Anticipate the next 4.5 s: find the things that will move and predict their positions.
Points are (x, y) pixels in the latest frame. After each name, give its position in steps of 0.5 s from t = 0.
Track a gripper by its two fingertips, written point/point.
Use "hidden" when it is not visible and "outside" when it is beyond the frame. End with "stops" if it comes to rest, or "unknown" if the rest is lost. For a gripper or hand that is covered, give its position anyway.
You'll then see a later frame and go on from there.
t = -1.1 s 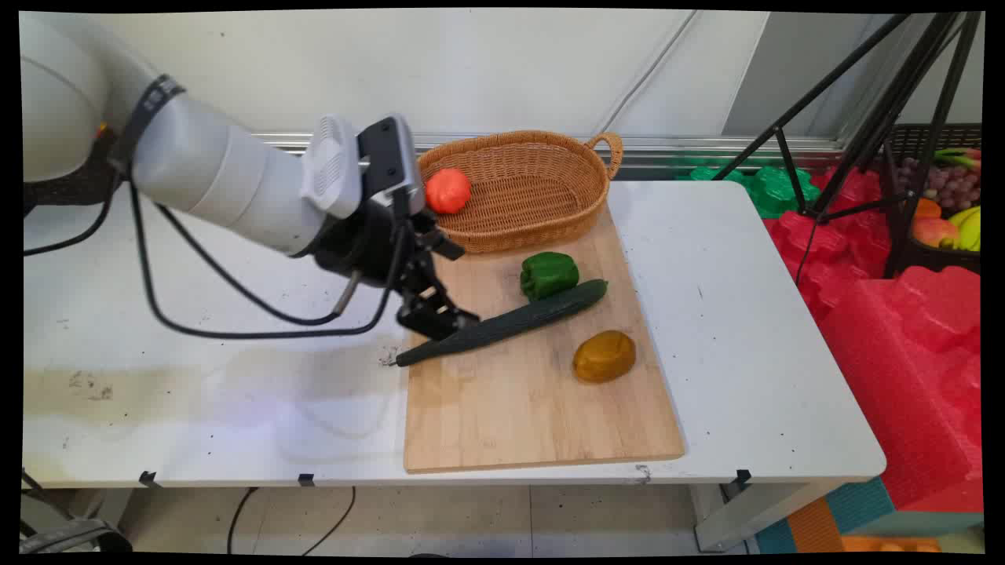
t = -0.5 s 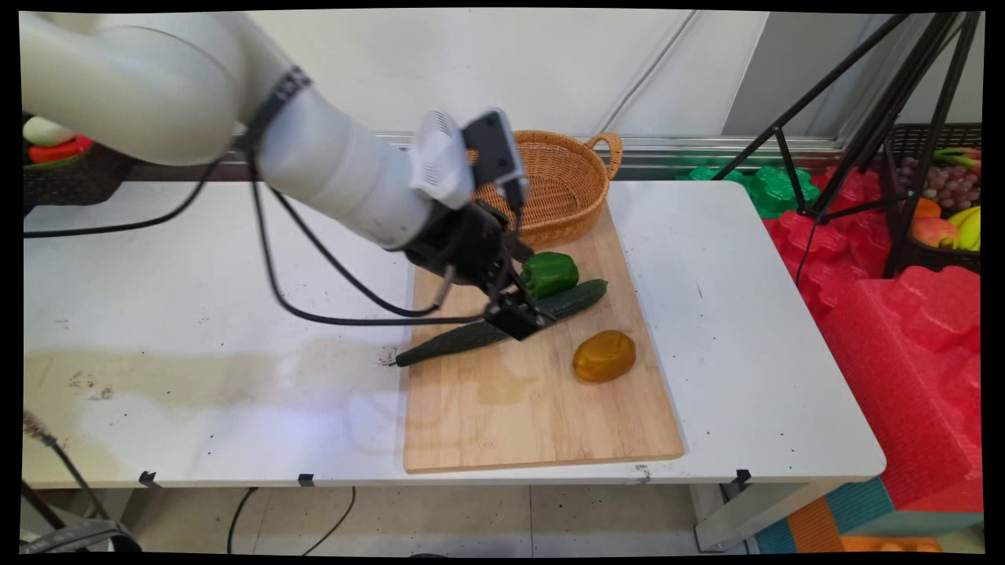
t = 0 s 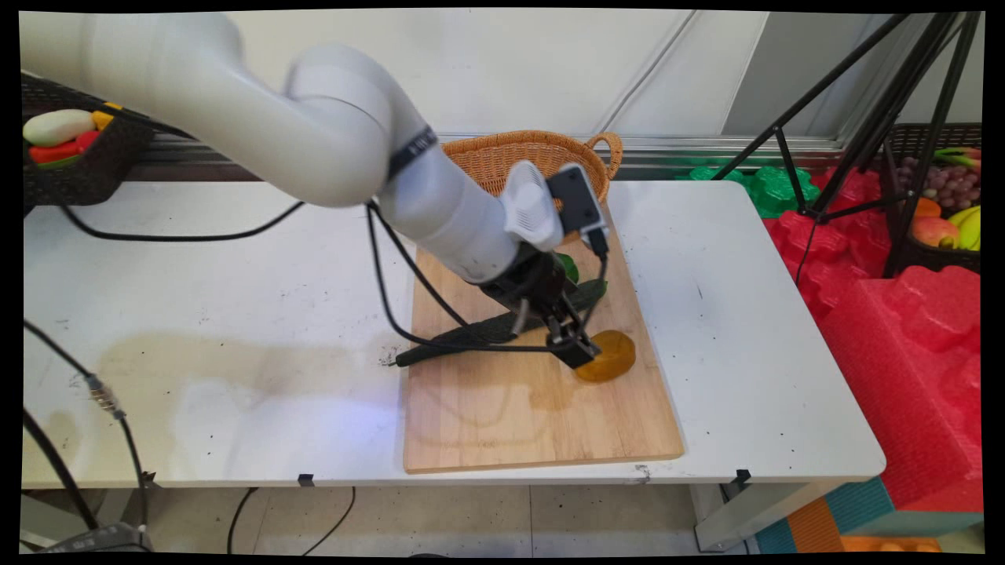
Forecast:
brown potato: (605, 356) (605, 356) (605, 357) (609, 339) (596, 285) (541, 215) (492, 178) (471, 173) (477, 188) (484, 204)
black robot gripper: (592, 353)/(575, 292) (605, 373)/(588, 313) (610, 380)/(598, 333) (611, 357)/(603, 322) (599, 303)/(590, 268) (544, 233)/(538, 199) (495, 194)/(491, 162) (474, 187)/(469, 157) (481, 201)/(476, 173) (489, 215)/(482, 188)

